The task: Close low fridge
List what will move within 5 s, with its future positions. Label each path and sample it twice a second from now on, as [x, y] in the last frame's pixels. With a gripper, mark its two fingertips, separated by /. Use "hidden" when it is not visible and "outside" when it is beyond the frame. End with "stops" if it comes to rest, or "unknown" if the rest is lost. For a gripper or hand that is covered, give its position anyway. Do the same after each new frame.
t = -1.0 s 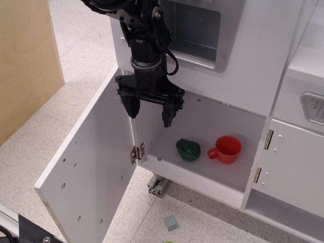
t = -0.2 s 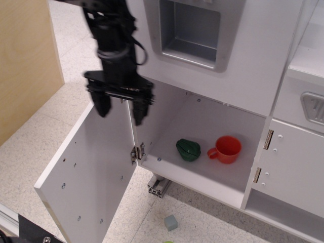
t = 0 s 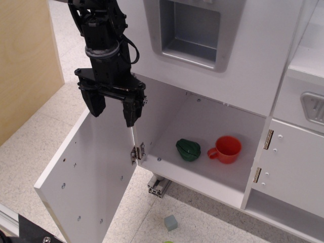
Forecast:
white fridge door with grey handle: [91, 171] [91, 171] [94, 172] [107, 174] [142, 174] [149, 171] [149, 171] [150, 170] [154, 169] [176, 157] [188, 144]
black robot gripper: [96, 116]/[130, 127] [58, 126]/[92, 137] [60, 142]/[98, 154] [83, 152]/[123, 164] [117, 152]/[155, 159] [120, 144]/[159, 152] [80, 146]/[118, 157] [74, 166]/[107, 178] [110, 174]/[142, 182] [144, 171]/[176, 178] [164, 159]/[195, 162]

